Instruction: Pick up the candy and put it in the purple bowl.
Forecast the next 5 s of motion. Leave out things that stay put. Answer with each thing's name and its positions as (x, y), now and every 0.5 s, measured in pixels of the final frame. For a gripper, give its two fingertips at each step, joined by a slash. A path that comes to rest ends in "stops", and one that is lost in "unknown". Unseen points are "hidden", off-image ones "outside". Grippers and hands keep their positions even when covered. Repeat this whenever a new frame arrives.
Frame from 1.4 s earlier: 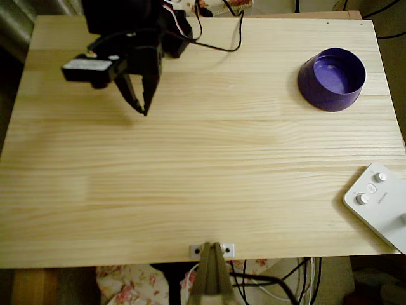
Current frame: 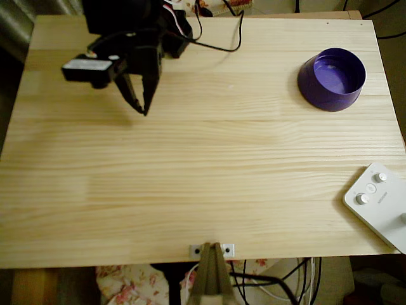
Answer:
wrapped candy: hidden hidden hidden (277, 54) (260, 77) (243, 99) (240, 104) stops
gripper: (145, 115)/(145, 115) (145, 115)/(145, 115) (145, 115)/(145, 115) (145, 115)/(145, 115) (145, 115)/(145, 115) (145, 115)/(145, 115) (145, 115)/(145, 115) (148, 115)/(148, 115) (147, 118)/(147, 118) (190, 98)/(190, 98) (245, 63)/(245, 63)

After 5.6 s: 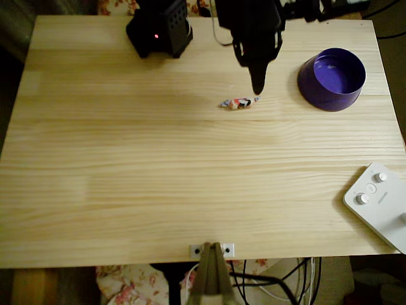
wrapped candy: (240, 104) (240, 104) (240, 104) (240, 104) (240, 103) (242, 101) (244, 100) (260, 94) (296, 83) (333, 72) (338, 75)
gripper: (255, 79)/(258, 93) (242, 81)/(243, 95) (243, 92)/(243, 108) (241, 97)/(240, 113) (239, 101)/(238, 116) (239, 101)/(238, 113) (241, 101)/(241, 108) (255, 95)/(254, 101) (320, 61)/(319, 68) (350, 55)/(351, 62) (349, 59)/(350, 68)

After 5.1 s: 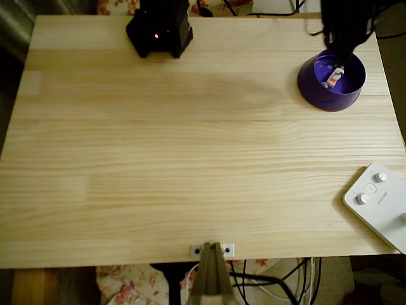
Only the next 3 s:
wrapped candy: (334, 78) (343, 79) stops
gripper: (344, 62)/(344, 65) (239, 114)/(239, 114) (148, 116)/(147, 116) (139, 116)/(138, 116) stops

